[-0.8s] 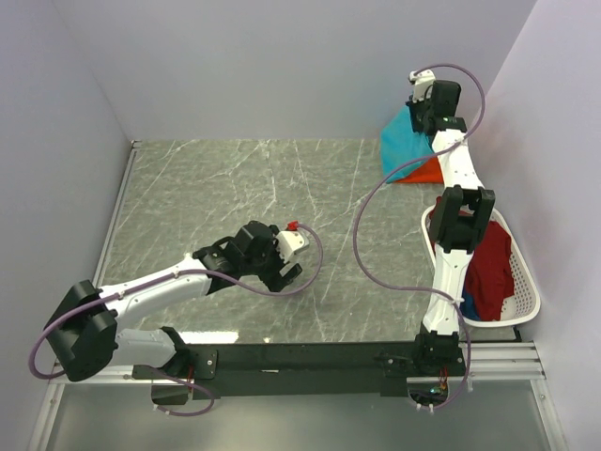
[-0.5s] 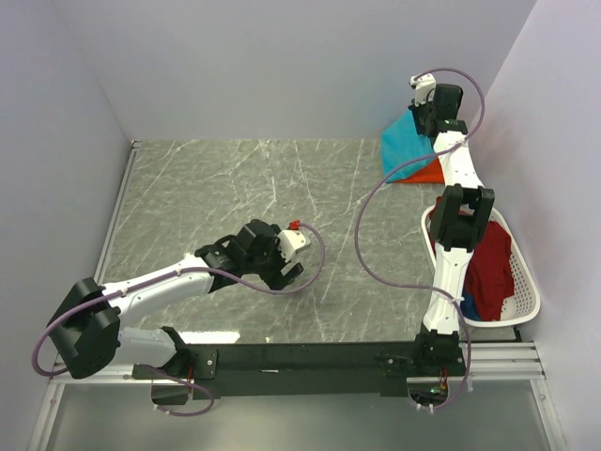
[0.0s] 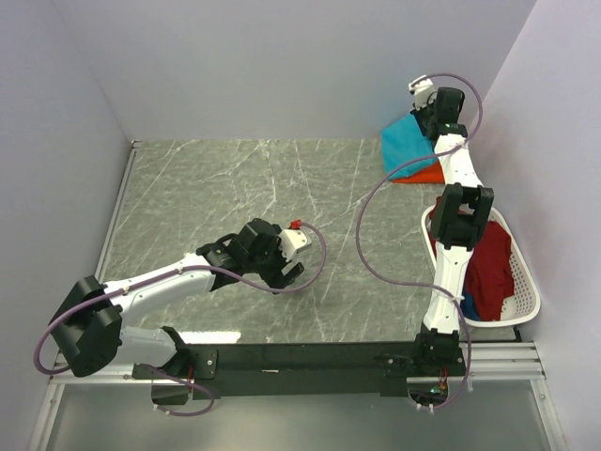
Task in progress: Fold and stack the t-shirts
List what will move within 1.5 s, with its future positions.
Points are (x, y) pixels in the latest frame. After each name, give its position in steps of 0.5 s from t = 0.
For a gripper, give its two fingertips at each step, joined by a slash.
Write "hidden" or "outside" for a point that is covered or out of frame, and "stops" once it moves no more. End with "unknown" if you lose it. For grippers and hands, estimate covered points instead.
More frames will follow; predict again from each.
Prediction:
robot's left gripper: (279, 255)/(293, 281) (279, 255)/(294, 280) (275, 257)/(291, 283) (257, 220)/(281, 236)
robot's right gripper: (424, 120)/(424, 120) (425, 120)/(437, 113) (423, 121)/(444, 112) (410, 116)/(440, 109)

